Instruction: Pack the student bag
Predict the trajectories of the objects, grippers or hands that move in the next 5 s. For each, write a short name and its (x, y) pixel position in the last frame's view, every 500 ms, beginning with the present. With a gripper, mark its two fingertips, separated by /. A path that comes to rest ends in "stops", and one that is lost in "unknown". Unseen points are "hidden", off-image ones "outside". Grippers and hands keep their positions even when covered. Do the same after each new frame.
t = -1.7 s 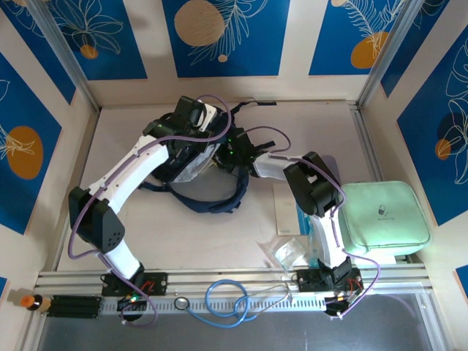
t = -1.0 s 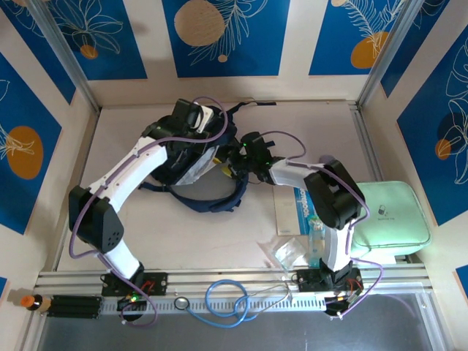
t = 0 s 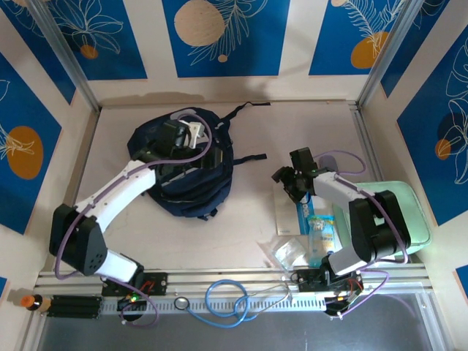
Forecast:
blue and white notebook: (294, 208) (288, 200) (283, 192) (280, 189) (275, 191) (273, 192) (271, 192) stops
robot's left gripper: (194, 153)/(218, 156) (215, 159)/(237, 159) (245, 175)/(264, 173) (255, 184)/(270, 180) (254, 186)/(268, 183) (256, 187)/(267, 184) (254, 186)/(265, 184) stops
robot's right gripper: (278, 180)/(290, 194) (270, 173)/(280, 187) (275, 161)/(285, 174) (284, 178)/(295, 188) (278, 183)/(287, 194) (278, 182)/(287, 192) (276, 183)/(286, 193) stops

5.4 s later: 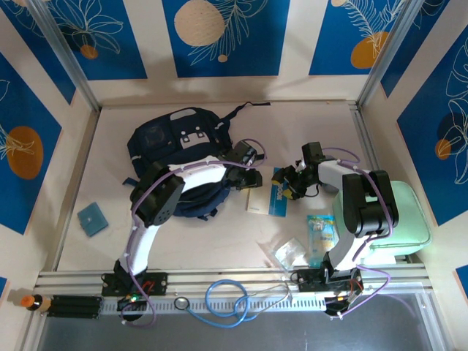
blue and white notebook: (268, 192) (270, 191) (273, 190) (266, 189) (252, 187) (247, 186) (239, 170) (219, 129) (224, 123) (229, 128) (256, 129)
robot's left gripper: (250, 187)/(259, 186) (253, 187)/(260, 185) (265, 181)/(270, 180) (257, 183)/(262, 181) (237, 183)/(243, 182) (232, 187)/(236, 186) (231, 169)/(232, 169) (214, 132)/(214, 132) (220, 125)/(220, 125) (214, 137)/(217, 133) (188, 155)/(213, 155)
robot's right gripper: (274, 184)/(283, 193) (274, 183)/(283, 193) (274, 182)/(283, 192) (269, 181)/(277, 189) (252, 179)/(260, 186) (249, 179)/(257, 186) (261, 165)/(271, 176) (255, 150)/(262, 163) (236, 132)/(238, 144) (239, 137)/(239, 137) (263, 136)/(263, 136)

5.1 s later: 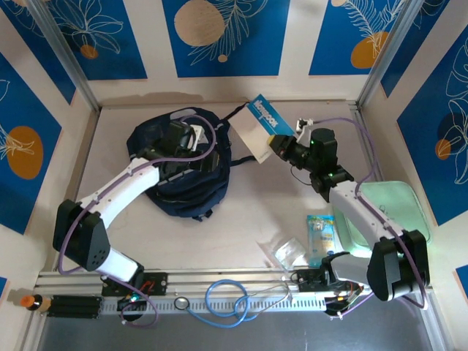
navy blue backpack: (182, 161) (182, 161) (182, 159) (185, 158) (193, 162) (198, 162) (201, 161) (203, 159) stops
blue and white notebook: (262, 129) (272, 138) (278, 142) (274, 151) (246, 165) (222, 154) (208, 155) (211, 156) hidden hidden hidden
robot's left gripper: (188, 155)/(213, 159) (193, 172)/(206, 185) (196, 173)/(199, 176) (197, 153)/(198, 153) (202, 138)/(202, 138) (209, 136)/(210, 137) (212, 133)/(212, 133) (220, 135)/(220, 135) (216, 140)/(232, 141) (162, 180)/(174, 171) (161, 186)/(167, 177)
robot's right gripper: (270, 139)/(270, 139) (281, 151)/(281, 152) (283, 153)/(284, 153) (284, 159)/(284, 160) (256, 178)/(256, 178) (228, 158)/(228, 158) (208, 152)/(214, 159) (233, 153)/(243, 165) (271, 160)/(285, 172) (263, 170)/(280, 180) (251, 178)/(266, 187)

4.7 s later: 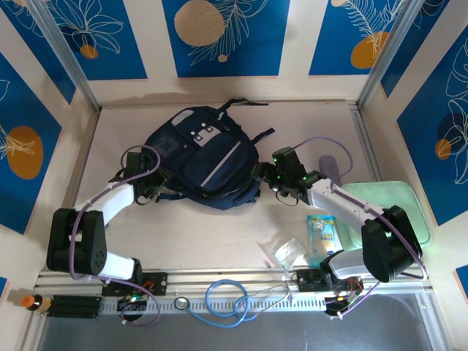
navy blue backpack: (205, 156) (205, 156) (200, 148) (208, 146) (214, 144) (216, 144) stops
robot's left gripper: (157, 187)/(167, 177) (164, 184)/(168, 178) (169, 173)/(169, 172) (179, 170)/(179, 170) (191, 169)/(192, 168) (192, 168)/(192, 168) stops
robot's right gripper: (258, 173)/(275, 183) (247, 182)/(259, 188) (250, 168)/(257, 172) (259, 147)/(277, 152) (215, 182)/(225, 181) (209, 180)/(213, 179) (209, 176)/(217, 175) (215, 175)/(217, 174) (222, 177)/(226, 176) (223, 175)/(224, 175) (250, 179)/(251, 178)

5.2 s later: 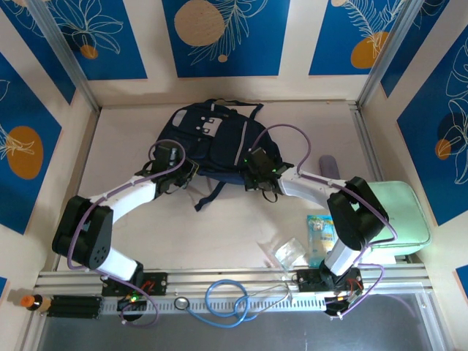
navy blue backpack: (219, 143) (210, 146) (196, 149) (196, 150) (197, 150) (199, 150) (200, 150) (217, 153) stops
robot's left gripper: (195, 168)/(195, 168) (175, 176)/(178, 169) (164, 195)/(170, 183) (177, 191)/(179, 184) (180, 187)/(181, 186) (180, 187)/(181, 185) (181, 185)/(181, 183) (176, 175)/(181, 169) (162, 186)/(171, 175) (180, 186)/(188, 178) (182, 189)/(188, 182)
robot's right gripper: (255, 179)/(255, 179) (226, 192)/(226, 192) (189, 195)/(190, 195) (189, 196)/(189, 196) (205, 194)/(205, 194) (236, 183)/(236, 183) (244, 184)/(245, 184) (220, 202)/(221, 202) (204, 195)/(204, 195) stops

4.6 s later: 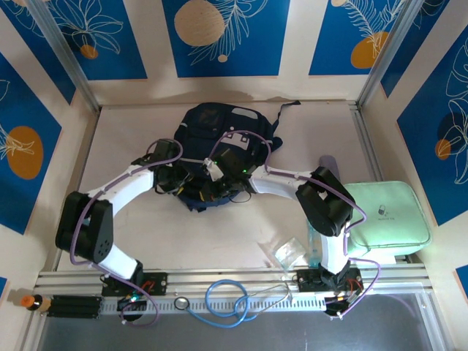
robot's left gripper: (182, 188)/(190, 179) (181, 189)/(187, 182) (181, 190)/(185, 185) (184, 186)/(184, 185) (184, 186)/(184, 185) (181, 185)/(181, 185) (180, 185)/(180, 185) (180, 185)/(181, 185) (182, 195)/(194, 190) (211, 174)/(224, 183) (215, 172)/(223, 185)
robot's right gripper: (203, 197)/(203, 197) (204, 196)/(204, 196) (204, 197)/(205, 197) (214, 199)/(214, 199) (232, 197)/(232, 197) (255, 186)/(255, 186) (263, 172)/(265, 172) (262, 169)/(276, 169) (261, 159)/(276, 161) (265, 159)/(281, 164) (274, 159)/(290, 167)

